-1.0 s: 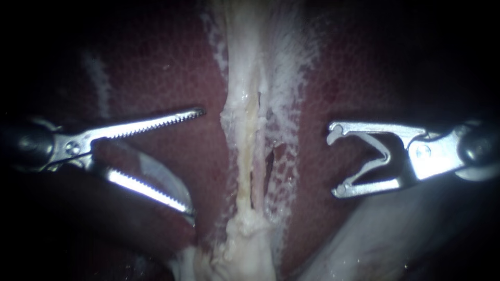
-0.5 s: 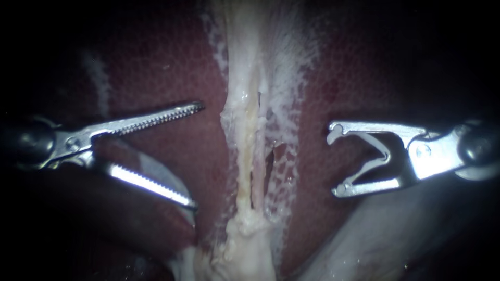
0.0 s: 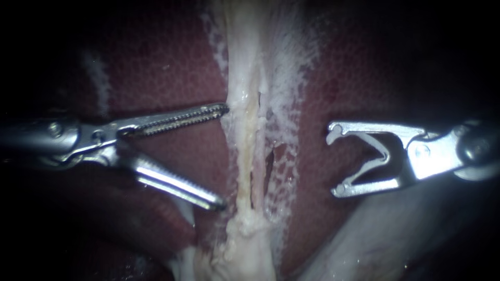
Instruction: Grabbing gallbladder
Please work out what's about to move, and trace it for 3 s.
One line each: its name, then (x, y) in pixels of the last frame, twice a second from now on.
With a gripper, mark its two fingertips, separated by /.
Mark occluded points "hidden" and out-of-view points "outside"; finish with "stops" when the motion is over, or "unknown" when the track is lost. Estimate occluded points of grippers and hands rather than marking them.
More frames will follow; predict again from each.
left gripper: (228, 108)/(226, 207) (229, 94)/(231, 187) (224, 81)/(235, 166) (235, 100)/(248, 174) (241, 103)/(252, 151) (244, 106)/(249, 125) (244, 107)/(245, 114)

